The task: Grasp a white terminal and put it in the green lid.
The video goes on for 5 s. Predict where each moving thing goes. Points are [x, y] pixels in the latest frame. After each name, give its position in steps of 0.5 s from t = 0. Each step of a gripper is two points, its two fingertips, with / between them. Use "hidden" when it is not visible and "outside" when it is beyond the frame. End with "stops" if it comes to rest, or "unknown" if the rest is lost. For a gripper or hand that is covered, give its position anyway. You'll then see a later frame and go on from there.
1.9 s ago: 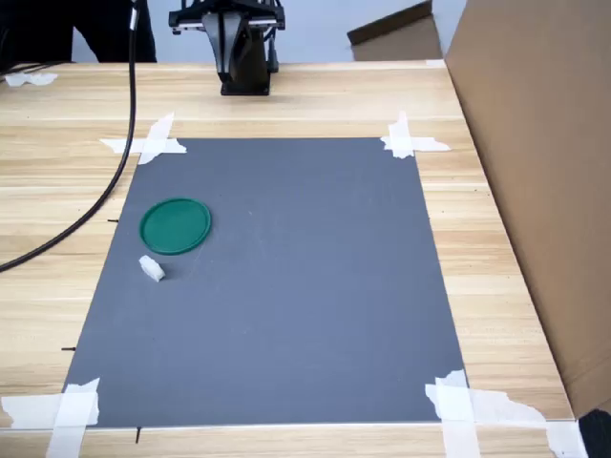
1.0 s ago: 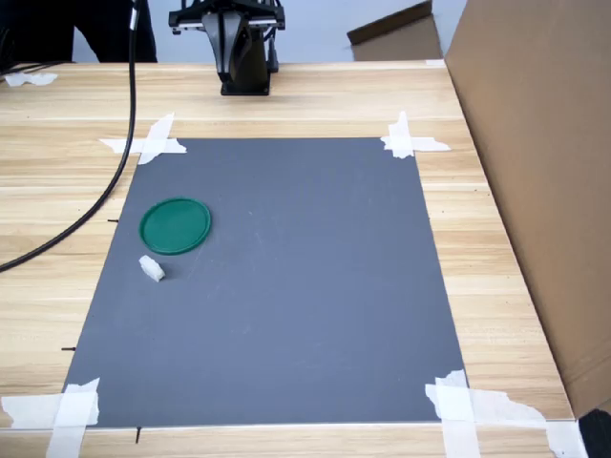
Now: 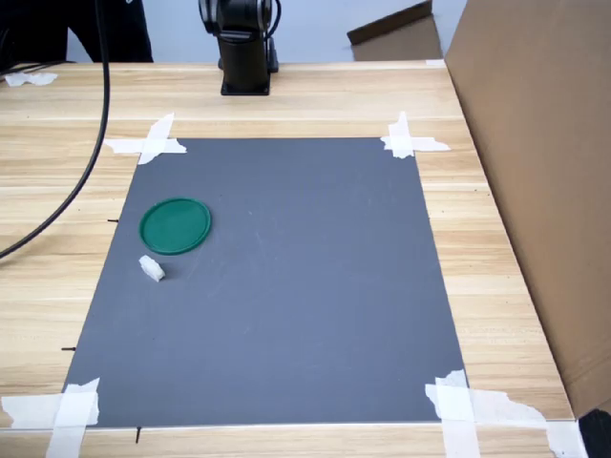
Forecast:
gripper: [212, 30]/[212, 30] [230, 48]/[230, 48] [190, 59]/[190, 59] [143, 103]/[143, 103] [105, 148]/[105, 148] [96, 193]/[95, 193] [108, 211]/[94, 221] [154, 207]/[113, 243] [153, 225]/[108, 258] [158, 236]/[121, 270] [163, 247]/[124, 281]

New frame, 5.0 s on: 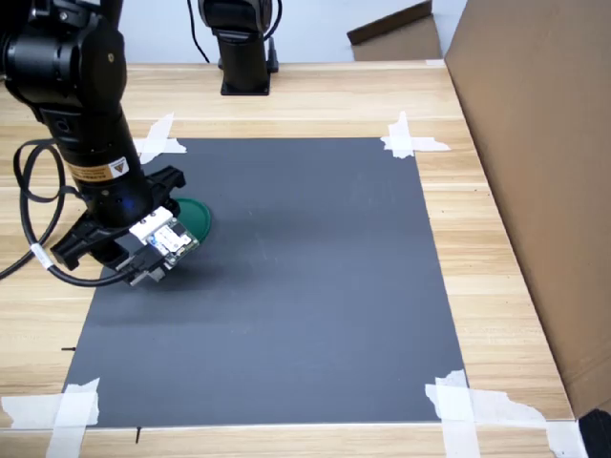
white terminal: [152, 268] hidden hidden hidden [151, 242] [159, 221] [167, 213] [169, 218] stops
gripper: [163, 247]/[124, 281] [163, 257]/[133, 283] [160, 263]/[136, 283] [158, 269]/[147, 278] [156, 241]/[147, 247] [167, 197]/[158, 202] [172, 215]/[164, 220] [184, 210]/[151, 230] [198, 195]/[156, 209] [134, 111]/[133, 111] [93, 32]/[93, 32]

